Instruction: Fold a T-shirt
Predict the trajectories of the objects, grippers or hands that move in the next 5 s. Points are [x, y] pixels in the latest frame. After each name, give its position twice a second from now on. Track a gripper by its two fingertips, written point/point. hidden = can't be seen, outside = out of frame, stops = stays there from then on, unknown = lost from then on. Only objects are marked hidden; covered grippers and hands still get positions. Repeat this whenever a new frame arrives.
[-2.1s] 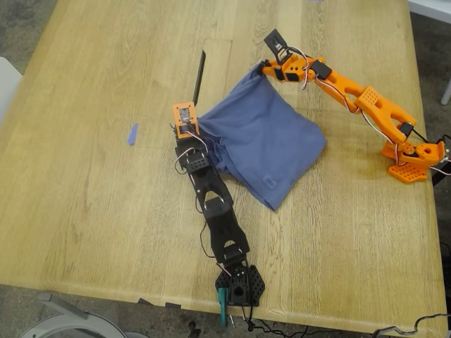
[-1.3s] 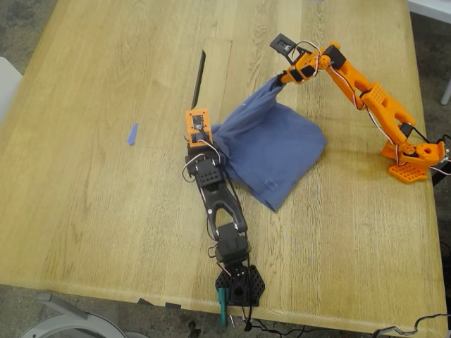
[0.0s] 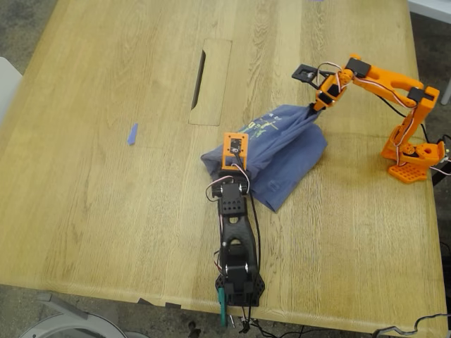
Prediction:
blue T-shirt: [269, 152] [272, 156] [272, 160] [272, 164] [274, 169] [275, 171] stops
left gripper: [235, 167]/[239, 167] [246, 182]/[249, 183] [254, 198]/[257, 200] [248, 208]/[258, 213] [225, 211]/[257, 220] [224, 212]/[254, 217] [229, 193]/[248, 196] [232, 175]/[239, 175] [231, 168]/[235, 167] [229, 168]/[233, 167] [227, 169]/[230, 168]
right gripper: [307, 110]/[309, 112] [317, 116]/[319, 119] [324, 128]/[326, 130] [326, 136]/[328, 138] [330, 145]/[333, 148] [333, 147]/[335, 151] [321, 143]/[324, 147] [298, 143]/[300, 146] [298, 144]/[300, 147] [313, 147]/[315, 149] [328, 149]/[330, 152]

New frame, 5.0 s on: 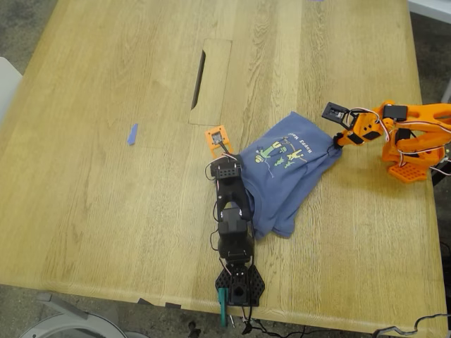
left gripper: [227, 169]/[230, 168] [222, 171]/[225, 170] [239, 162]/[243, 161] [253, 165]/[256, 165] [243, 169]/[246, 169] [230, 174]/[234, 173] [220, 180]/[224, 178] [204, 192]/[207, 190] [185, 214]/[187, 211] [188, 229]/[189, 226] [190, 244]/[191, 241]
right gripper: [328, 149]/[330, 152] [332, 140]/[335, 143] [315, 135]/[317, 138] [295, 149]/[297, 151] [299, 153]/[301, 156] [312, 153]/[314, 156] [327, 147]/[329, 150] [339, 134]/[341, 137] [351, 115]/[353, 116] [366, 114]/[368, 115] [381, 112]/[383, 114]

